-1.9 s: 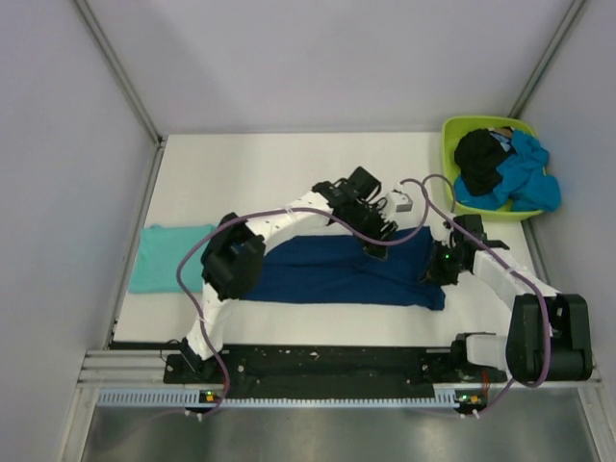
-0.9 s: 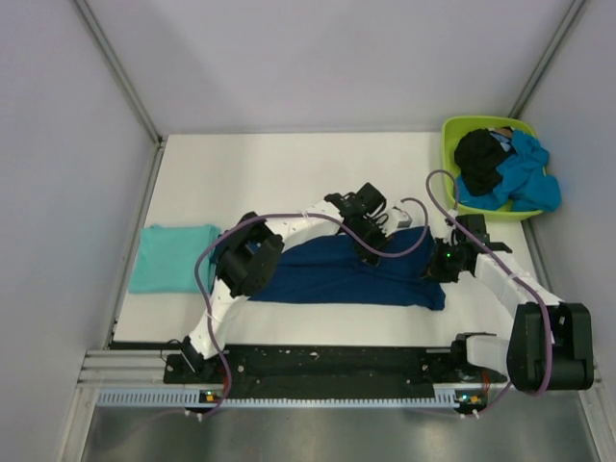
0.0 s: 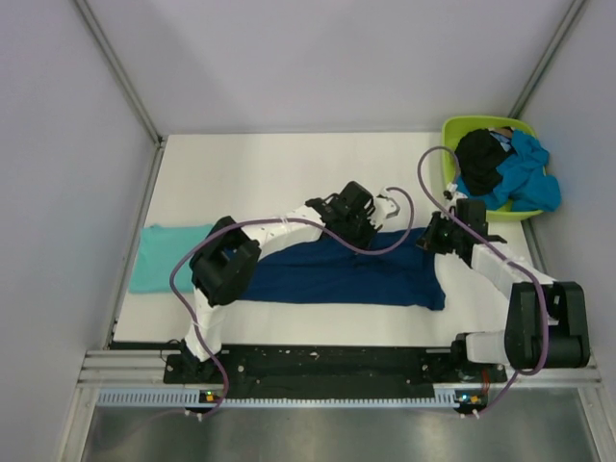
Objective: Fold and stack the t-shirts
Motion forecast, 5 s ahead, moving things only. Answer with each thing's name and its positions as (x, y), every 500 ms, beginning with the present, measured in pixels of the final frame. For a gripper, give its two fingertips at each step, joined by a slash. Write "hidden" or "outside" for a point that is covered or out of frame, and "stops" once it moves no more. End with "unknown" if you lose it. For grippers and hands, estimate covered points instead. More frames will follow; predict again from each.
robot's left gripper: (366, 248)/(366, 248) (355, 245)/(358, 248) (375, 225)/(380, 232) (371, 237)/(375, 243) (373, 232)/(373, 232) (367, 229)/(374, 240) (380, 238)/(382, 241) (368, 260)/(370, 265) (344, 224)/(348, 239) (249, 286)/(251, 303) (237, 284)/(238, 287)
robot's right gripper: (417, 242)/(418, 242) (415, 234)/(428, 238) (426, 239)/(440, 244) (415, 266)/(421, 269) (422, 270)/(423, 271) (423, 274)/(434, 280) (431, 242)/(432, 243) (425, 246)/(426, 247) (440, 230)/(455, 235) (432, 279)/(445, 292) (439, 296)/(446, 314)

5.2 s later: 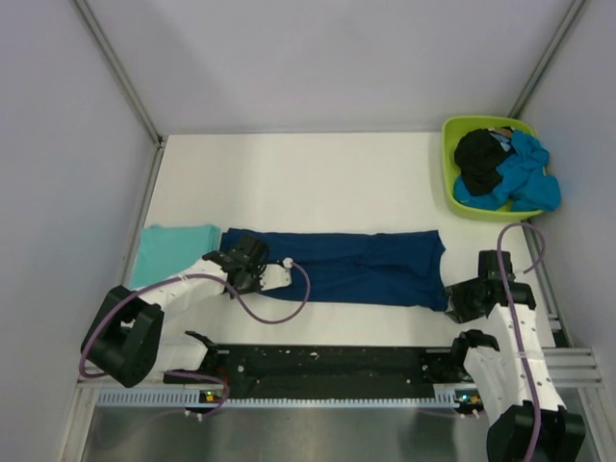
navy t-shirt with cartoon print: (333, 268) (333, 269) (333, 277) (334, 282) (331, 282) (325, 280) (320, 272) (337, 264) (353, 258) stops
robot's left gripper: (238, 285)/(238, 285) (234, 290)/(234, 290) (234, 311)/(234, 311) (248, 312)/(245, 329) (237, 249)/(244, 263) (228, 283)/(228, 283) (226, 293)/(226, 293) (270, 318)/(270, 318) (295, 320)/(294, 331) (286, 316)/(285, 328) (290, 319)/(283, 336)
robot's right gripper: (443, 299)/(448, 313) (448, 302)/(449, 304) (457, 302)/(457, 303) (460, 285)/(462, 287) (461, 276)/(463, 277) (453, 263)/(455, 264) (424, 224)/(425, 225) (413, 181)/(415, 181) (413, 166)/(414, 167) (403, 145)/(420, 147) (350, 244)/(361, 219)

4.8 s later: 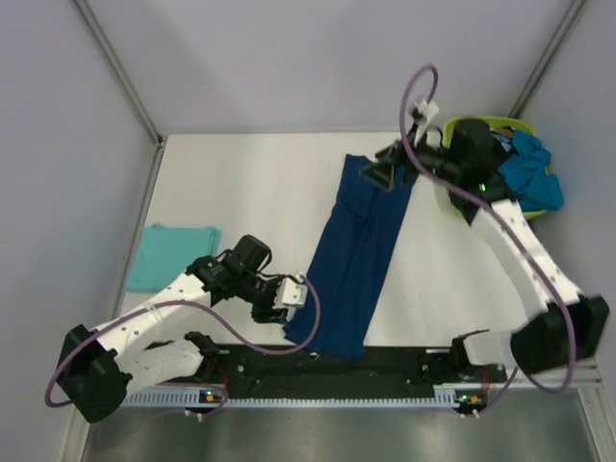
navy t-shirt with cartoon print: (354, 257) (354, 257) (354, 257) (361, 238) (365, 224) stops
robot's left gripper: (291, 308)/(288, 324) (296, 318)/(287, 335) (300, 329)/(299, 332) (315, 286)/(315, 286) (327, 229)/(327, 229) (330, 224)/(330, 224) (328, 192)/(334, 203) (315, 230)/(315, 243) (328, 254)/(324, 271) (325, 258)/(321, 270) (325, 266)/(325, 266)
robot's right gripper: (360, 170)/(376, 155) (352, 357)/(343, 324) (360, 354)/(355, 344) (365, 292)/(365, 290) (386, 243)/(387, 241) (393, 231)/(394, 230) (402, 203)/(408, 198) (377, 239)/(383, 224) (383, 294)/(383, 277) (384, 287)/(384, 283) (389, 288)/(389, 286)

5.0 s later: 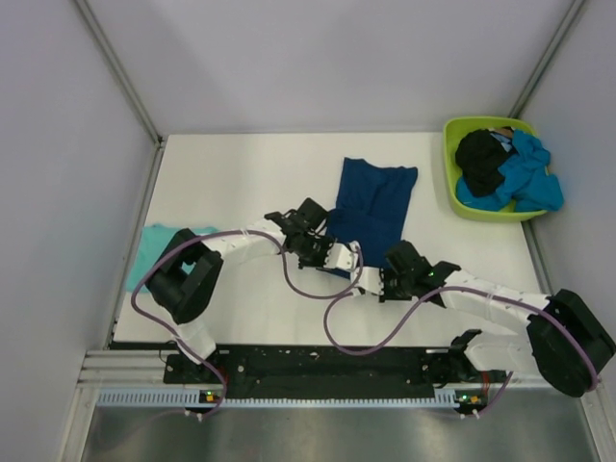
navy t-shirt with cartoon print: (366, 222) (363, 230) (362, 233) (359, 244) (354, 259) (359, 253) (363, 249) (365, 244) (364, 244) (362, 241) (359, 234)
robot's left gripper: (324, 266)/(324, 266) (316, 279)/(316, 279) (315, 281)/(315, 281) (303, 295)/(303, 295) (311, 253)/(311, 253) (337, 201)/(337, 201) (343, 201)/(343, 201) (334, 180)/(340, 188) (342, 227)/(344, 229) (330, 254)/(331, 255) (313, 194)/(332, 200)
robot's right gripper: (388, 288)/(388, 286) (380, 297)/(379, 286) (372, 302)/(371, 293) (373, 307)/(372, 306) (395, 267)/(396, 265) (405, 235)/(406, 234) (407, 232)/(408, 230) (412, 212)/(418, 208) (393, 223)/(399, 223) (392, 235)/(398, 236) (392, 205)/(404, 205)

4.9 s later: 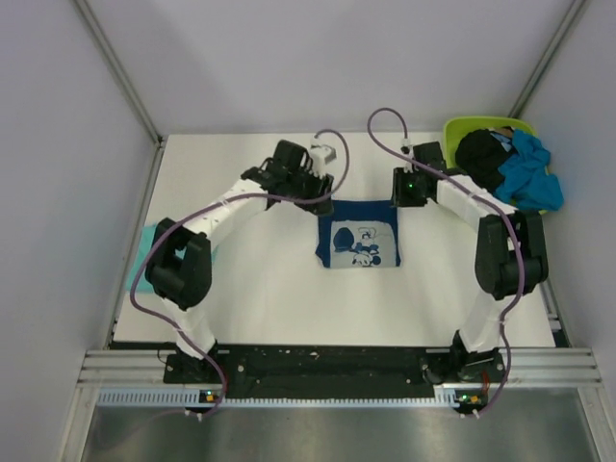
navy t-shirt with cartoon print: (359, 234) (359, 234) (361, 241) (283, 267) (204, 260) (189, 253) (175, 251) (167, 253) stops
robot's left gripper: (321, 206)/(332, 212) (319, 229)/(341, 227) (335, 239)/(335, 239) (261, 254)/(261, 254) (188, 244)/(188, 244) (169, 232)/(169, 232) (150, 233)/(150, 233) (120, 233)/(140, 241) (129, 229)/(158, 241) (191, 234)/(199, 238) (198, 231)/(198, 231)
robot's right gripper: (391, 205)/(402, 205) (396, 237)/(410, 237) (403, 220)/(418, 220) (410, 220)/(426, 219) (413, 221)/(430, 218) stops

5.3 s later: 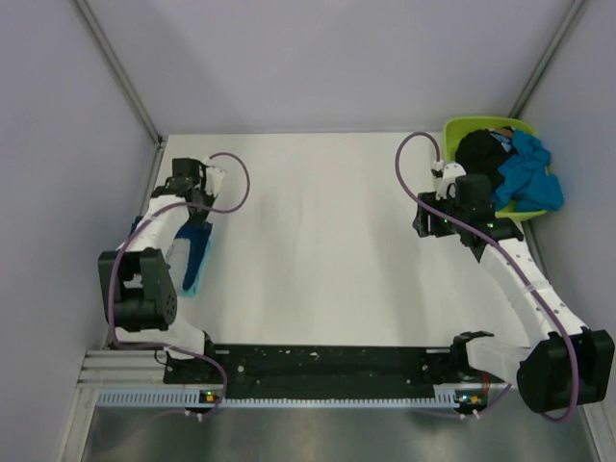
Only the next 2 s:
robot's left gripper: (198, 222)/(198, 222) (213, 227)/(214, 228) (217, 214)/(238, 226) (227, 244)/(254, 257) (220, 241)/(249, 249)
robot's right gripper: (415, 223)/(435, 220) (415, 223)/(435, 220) (412, 224)/(437, 220) (406, 235)/(440, 229) (418, 233)/(454, 227)

